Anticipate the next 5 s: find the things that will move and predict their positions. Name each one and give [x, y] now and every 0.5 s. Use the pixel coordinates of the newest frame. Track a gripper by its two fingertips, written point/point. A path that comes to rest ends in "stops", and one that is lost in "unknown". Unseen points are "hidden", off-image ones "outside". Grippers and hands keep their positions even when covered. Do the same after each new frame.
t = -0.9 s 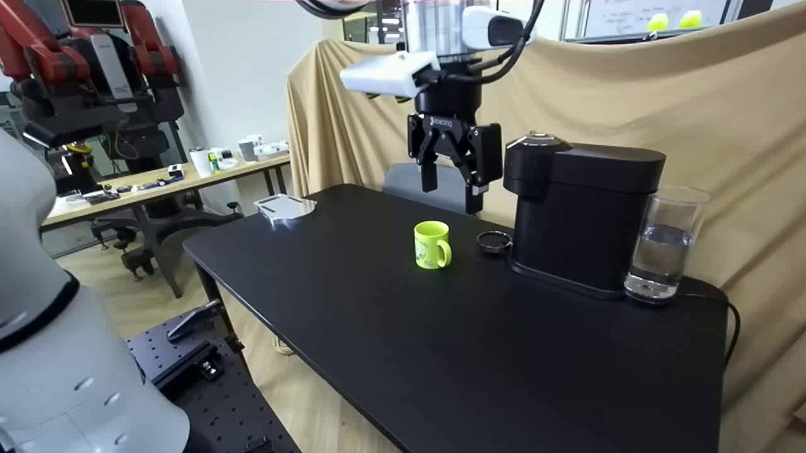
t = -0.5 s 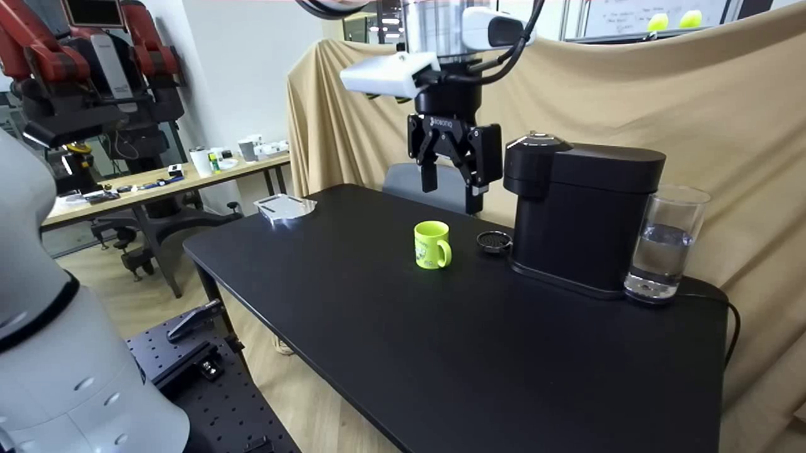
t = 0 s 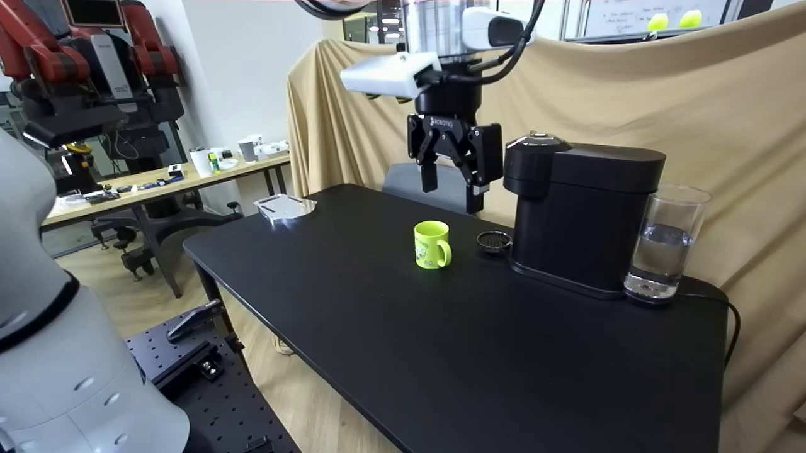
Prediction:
gripper: [474, 209]/[433, 190] [467, 188]/[423, 183] [427, 202]/[387, 202] [428, 206]/[388, 206] [432, 218]/[395, 221] [441, 220]/[408, 226] [436, 217]/[405, 223] [437, 220]/[405, 225] [432, 235]/[408, 238] [425, 238]/[418, 239] [424, 237]/[420, 237]

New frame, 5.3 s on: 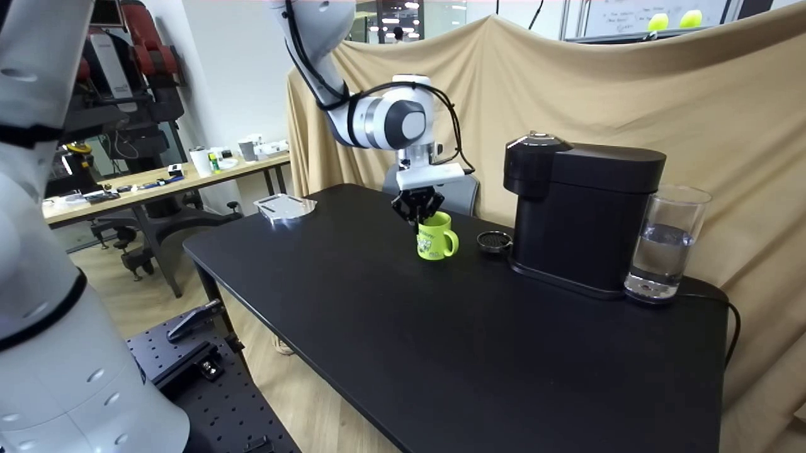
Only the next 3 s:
green mug: [436, 237] [409, 238] [384, 254] [381, 264] [379, 273] stops
gripper: [421, 231]/[417, 232] [393, 232]/[389, 232] [370, 249]/[366, 250] [366, 258]/[362, 258] [371, 263]/[354, 265] [381, 258]/[344, 261] [384, 252]/[344, 251]

